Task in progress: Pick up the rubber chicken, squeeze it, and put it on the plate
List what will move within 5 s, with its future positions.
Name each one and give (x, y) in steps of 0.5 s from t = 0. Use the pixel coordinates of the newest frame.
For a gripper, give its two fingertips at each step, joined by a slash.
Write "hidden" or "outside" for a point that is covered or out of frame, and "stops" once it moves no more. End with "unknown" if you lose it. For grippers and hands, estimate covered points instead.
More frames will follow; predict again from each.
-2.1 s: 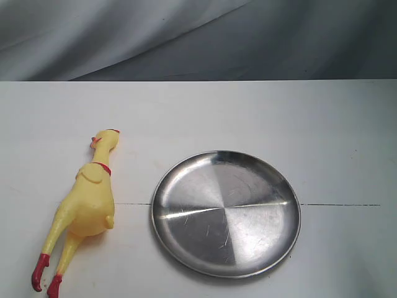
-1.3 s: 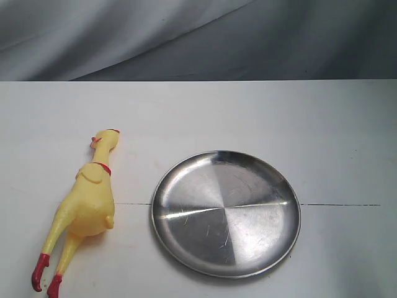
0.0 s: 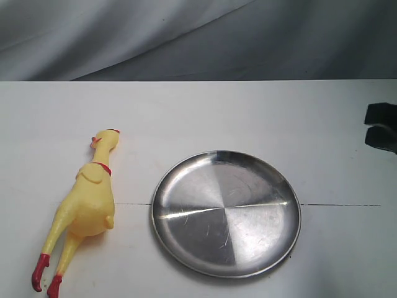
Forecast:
robot's left gripper: outside outside outside outside outside outside outside (17, 155)/(27, 152) (41, 204)/(80, 204) (43, 217)/(80, 222) (50, 227)/(86, 233)
robot's right gripper: (371, 142)/(371, 142) (342, 141)/(342, 141) (318, 148)/(318, 148) (318, 147)/(318, 147) (315, 148)/(315, 148) (315, 151)/(315, 151) (314, 151)/(314, 151) stops

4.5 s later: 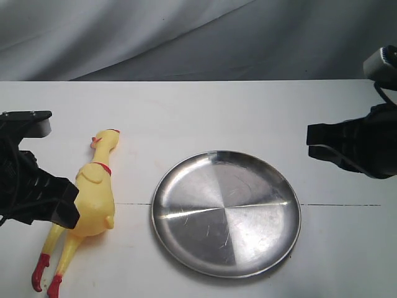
yellow rubber chicken: (86, 204) (86, 204) (86, 204) (84, 180) (85, 137) (105, 96) (135, 95) (160, 106) (167, 104) stops
robot's left gripper: (43, 217)/(80, 222) (50, 227)/(86, 233) (51, 238)/(86, 245) (66, 241)/(70, 242) (62, 159)/(65, 160) (91, 137)/(93, 137) (125, 137)/(126, 137) (154, 145)/(154, 145) (161, 142)/(162, 142) (163, 135)/(163, 135) (163, 135)/(163, 134)
robot's right gripper: (314, 154)/(314, 154) (314, 154)/(314, 154) (314, 154)/(314, 154) (314, 154)/(314, 154) (314, 154)/(314, 154) (292, 174)/(292, 174) (274, 108)/(274, 108) (256, 110)/(256, 110) (220, 70)/(227, 121) (204, 55)/(214, 111) (190, 61)/(202, 118)

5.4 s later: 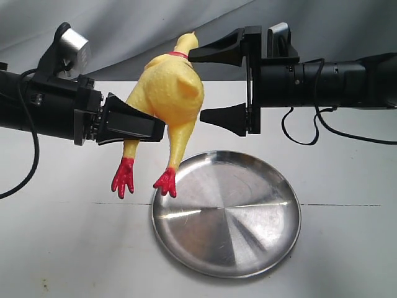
yellow rubber chicken: (165, 101) (165, 99) (166, 94) (166, 91) (166, 92) (169, 98) (182, 101) (185, 102) (185, 104) (184, 110) (182, 109)
robot's left gripper: (163, 133)/(164, 132) (163, 133)/(164, 132) (164, 131)/(164, 131) (164, 130)/(164, 130) (164, 130)/(164, 130) (164, 130)/(164, 130) (182, 133)/(183, 132) (182, 136)/(182, 135) (181, 138)/(181, 138) (180, 142)/(180, 142) (180, 142)/(180, 142)
robot's right gripper: (190, 58)/(201, 115) (166, 55)/(179, 116) (153, 43)/(166, 95) (155, 52)/(165, 88) (155, 52)/(165, 89) (152, 36)/(166, 100) (160, 41)/(175, 103) (165, 60)/(176, 100) (165, 62)/(176, 100) (163, 50)/(180, 112) (177, 70)/(187, 105)

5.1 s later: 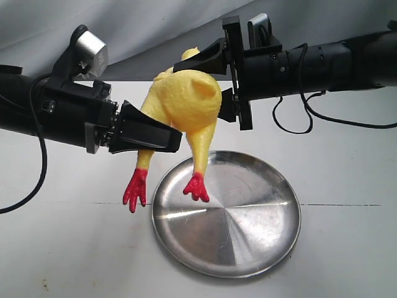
yellow rubber chicken: (181, 108) (181, 109) (181, 113) (179, 114) (177, 113) (190, 129) (212, 157) (230, 183) (239, 203) (239, 209) (244, 220)
robot's left gripper: (180, 143)/(180, 143) (179, 144)/(180, 144) (179, 144)/(180, 143) (179, 144)/(180, 143) (179, 143)/(179, 143) (178, 152)/(179, 152) (215, 192)/(216, 193) (221, 217)/(221, 218) (233, 244)/(234, 245) (220, 249)/(225, 253) (216, 249)/(229, 258)
robot's right gripper: (174, 71)/(185, 106) (174, 72)/(185, 105) (166, 60)/(185, 117) (188, 59)/(205, 117) (251, 83)/(264, 115) (277, 71)/(277, 71) (343, 79)/(343, 79) (350, 139)/(350, 139) (348, 142)/(348, 142) stops

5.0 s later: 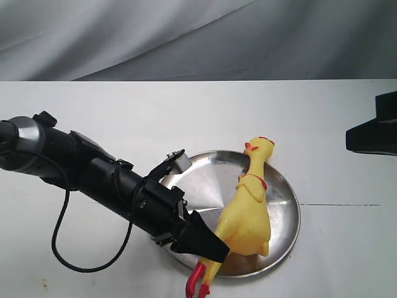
robot's left gripper: (216, 249)/(229, 258) (175, 163)/(184, 166) (126, 74)/(126, 74) outside outside outside outside outside outside outside outside
robot's right gripper: (348, 142)/(348, 142) (348, 143)/(348, 143) (366, 101)/(366, 101) outside stops

